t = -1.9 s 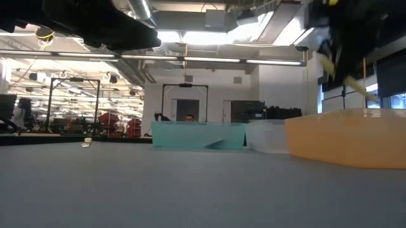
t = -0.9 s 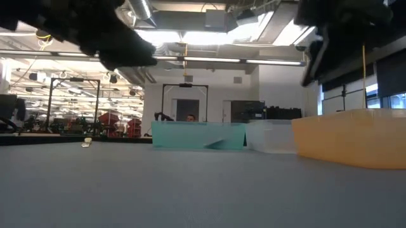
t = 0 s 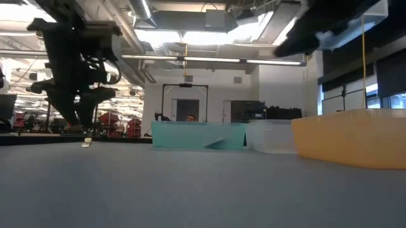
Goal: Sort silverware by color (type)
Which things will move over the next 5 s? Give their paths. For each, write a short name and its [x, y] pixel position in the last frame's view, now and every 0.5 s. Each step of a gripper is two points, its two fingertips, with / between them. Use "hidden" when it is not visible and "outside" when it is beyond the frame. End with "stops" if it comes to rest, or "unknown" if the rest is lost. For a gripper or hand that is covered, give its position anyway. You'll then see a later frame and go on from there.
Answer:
robot's left gripper: [76, 124]/[88, 127] [84, 123]/[96, 126] [111, 109]/[122, 109] [136, 88]/[145, 84] [137, 93]/[146, 90] [137, 95]/[145, 92] [138, 94]/[147, 90] [136, 92]/[144, 87] [136, 96]/[144, 92] [132, 107]/[140, 105] [87, 119]/[99, 123]
robot's right gripper: [285, 40]/[275, 55] outside/[405, 78] outside outside outside outside outside [394, 60]/[392, 60] [364, 112]/[362, 111] [370, 110]/[365, 106] [268, 55]/[270, 52]

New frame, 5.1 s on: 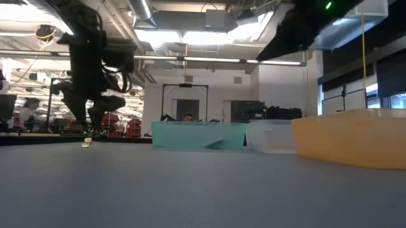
yellow-handled knife: [87, 142] [87, 142] [89, 143] [90, 143] [90, 143] [91, 143] [92, 143] [94, 142] [112, 137] [153, 127] [171, 147]
robot's left gripper: [85, 123]/[97, 128] [81, 133]/[93, 137] [84, 145]/[91, 148] [89, 145]/[90, 145] [88, 142]/[92, 145] [89, 146]/[94, 147] [95, 146]/[97, 146] [94, 144]/[96, 145] [118, 137]/[119, 138] [160, 128]/[160, 128] [177, 131]/[177, 130]
robot's right gripper: [258, 59]/[262, 56] [247, 78]/[252, 76] [242, 70]/[246, 70] [240, 68]/[243, 68] [239, 64]/[240, 65] [240, 66]/[241, 67] [239, 65]/[240, 66] [241, 62]/[239, 65] [239, 56]/[238, 65] [255, 84]/[243, 93] [271, 54]/[255, 70]

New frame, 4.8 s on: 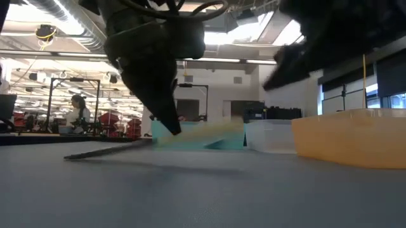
yellow-handled knife: [167, 141] [175, 158] [175, 158] [175, 158] [174, 157] [208, 122] [289, 68] [357, 64] hidden hidden hidden
robot's left gripper: [176, 134]/[176, 134] [148, 108]/[144, 107] [94, 108]/[81, 104] [97, 104]/[85, 100] [100, 108]/[89, 103] [107, 114]/[97, 108] [108, 108]/[97, 102] [112, 106]/[103, 100] [130, 104]/[125, 98] [112, 119]/[99, 101] [12, 104]/outside
robot's right gripper: [286, 81]/[266, 92] [238, 65]/[229, 78] [183, 149]/[185, 146] [189, 171]/[190, 165] [192, 185]/[192, 184] [216, 144]/[215, 144] [294, 70]/[292, 72] [370, 60]/[367, 63] [404, 97]/[401, 99] [366, 73]/[356, 83] outside

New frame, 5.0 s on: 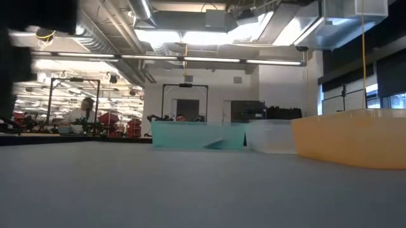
robot's left gripper: [12, 104]/outside outside outside outside outside outside outside outside outside [323, 5]/[327, 1] [350, 45]/[355, 42]
robot's right gripper: outside outside outside outside outside outside/[261, 1] outside/[272, 2] outside outside outside outside

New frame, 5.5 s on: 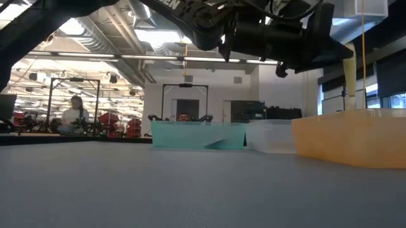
robot's left gripper: [342, 56]/[352, 50] [343, 38]/[355, 30] [348, 9]/outside [218, 8]/outside [137, 50]/[131, 41] [113, 51]/[110, 48] [105, 60]/[105, 60] [91, 54]/[91, 54] [89, 49]/[89, 49] stops
robot's right gripper: outside outside outside outside [265, 58]/[261, 61] [272, 65]/[272, 65] [316, 63]/[314, 64] [340, 50]/[338, 52] [353, 45]/[350, 48] stops

